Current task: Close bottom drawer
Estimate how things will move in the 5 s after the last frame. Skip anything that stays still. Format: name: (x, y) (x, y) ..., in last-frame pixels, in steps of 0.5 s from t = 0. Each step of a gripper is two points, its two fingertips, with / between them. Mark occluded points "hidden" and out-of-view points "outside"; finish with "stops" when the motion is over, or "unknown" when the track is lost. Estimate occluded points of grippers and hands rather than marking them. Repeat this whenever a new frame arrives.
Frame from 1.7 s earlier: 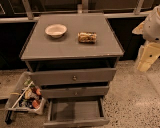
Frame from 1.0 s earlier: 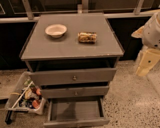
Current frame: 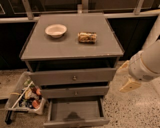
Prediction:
robot gripper with yellow fingers: (117, 72)/(119, 91) (117, 80)/(118, 88) (116, 85)/(116, 91) (114, 90)/(114, 95) (113, 95)/(112, 99) (109, 97)/(108, 101) (104, 100)/(104, 103) (101, 102)/(101, 104) (98, 103)/(98, 105) (98, 105)/(98, 107) (96, 110)/(96, 112)

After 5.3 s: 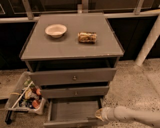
grey drawer with round metal knob: (77, 112) (77, 112) (77, 112) (77, 112) (77, 112) (77, 112) (77, 112) (77, 112) (77, 112) (77, 111) (76, 108)
robot gripper with yellow fingers: (95, 113)/(95, 115) (94, 115)/(94, 117) (93, 117)/(93, 119) (92, 119)/(91, 121) (91, 120)/(91, 122) (92, 123)/(92, 125) (92, 126)/(92, 127) (92, 125)/(91, 127) (91, 125)/(91, 127) (91, 122)/(91, 127) (90, 116)/(90, 127)

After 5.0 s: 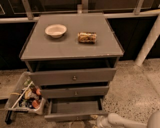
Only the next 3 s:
grey drawer with round metal knob: (76, 108) (76, 106) (76, 105) (76, 103) stops
robot gripper with yellow fingers: (90, 116)/(90, 127) (89, 111)/(88, 120) (89, 109)/(88, 111) (90, 107)/(90, 108) (90, 106)/(90, 108) (90, 105)/(90, 109) (90, 104)/(90, 113)

